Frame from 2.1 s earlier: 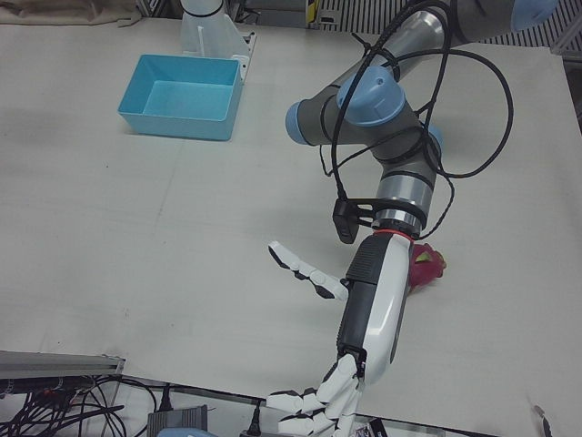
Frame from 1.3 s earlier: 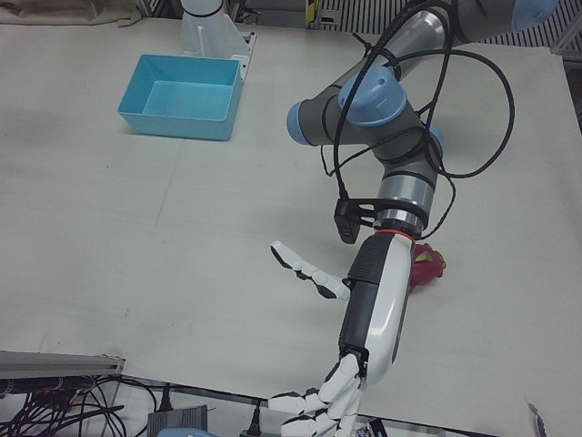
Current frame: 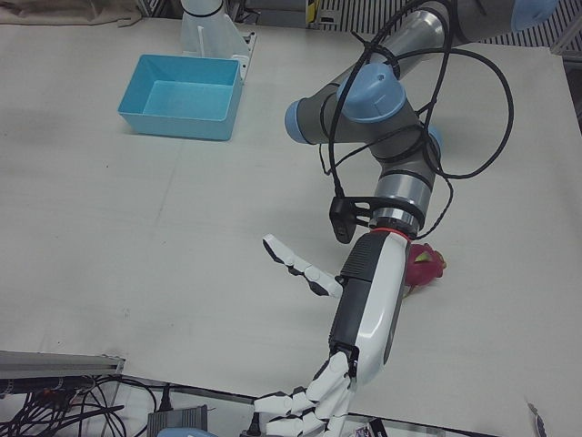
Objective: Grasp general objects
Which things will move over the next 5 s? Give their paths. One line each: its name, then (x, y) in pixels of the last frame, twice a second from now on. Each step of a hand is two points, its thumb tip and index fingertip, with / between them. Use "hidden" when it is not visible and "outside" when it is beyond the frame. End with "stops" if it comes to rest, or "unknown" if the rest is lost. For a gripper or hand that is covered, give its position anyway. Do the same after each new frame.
five-fingered robot hand: (266, 239)/(256, 404) (286, 218)/(283, 383) (306, 197)/(310, 363) (316, 185)/(322, 345) (309, 178)/(317, 329) (299, 171)/(310, 312) (300, 168)/(318, 299) (336, 180)/(377, 295) (370, 191)/(433, 292) (368, 202)/(427, 297) (367, 212)/(422, 302)

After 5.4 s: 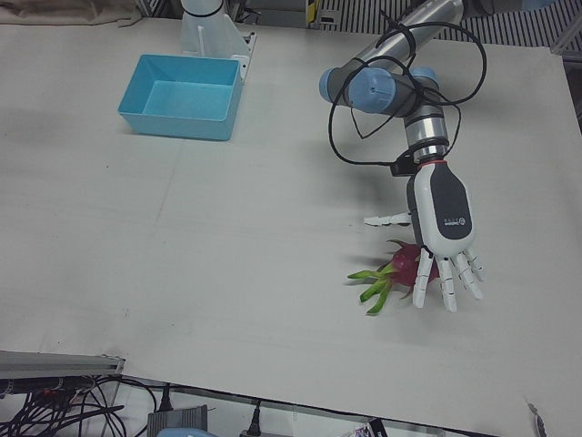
pink dragon fruit with green leaves: (406, 270) (406, 270) (406, 270) (406, 270) (406, 270) (406, 270) (403, 267) (398, 262) (394, 257) (389, 249) (375, 240)
five-fingered robot hand: (366, 220)/(418, 305) (357, 223)/(404, 302) (362, 227)/(407, 306) (365, 230)/(409, 308) (362, 230)/(408, 306) (359, 230)/(406, 303) (359, 233)/(406, 297) (362, 238)/(406, 288) (365, 244)/(406, 279) (370, 245)/(403, 270) (363, 242)/(387, 261)

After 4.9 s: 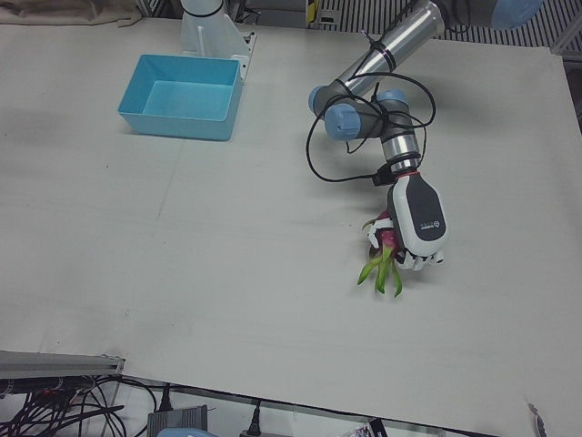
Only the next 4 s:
pink dragon fruit with green leaves: (387, 243) (341, 232) (275, 218) (208, 186) (145, 129) (108, 81) (104, 46) (104, 23) (108, 16)
five-fingered robot hand: (375, 245)/(400, 264) (328, 233)/(349, 254) (261, 207)/(273, 242) (197, 161)/(198, 210) (146, 92)/(132, 151) (114, 41)/(92, 101) (110, 15)/(87, 64) (109, 0)/(86, 40) (112, 0)/(89, 30)

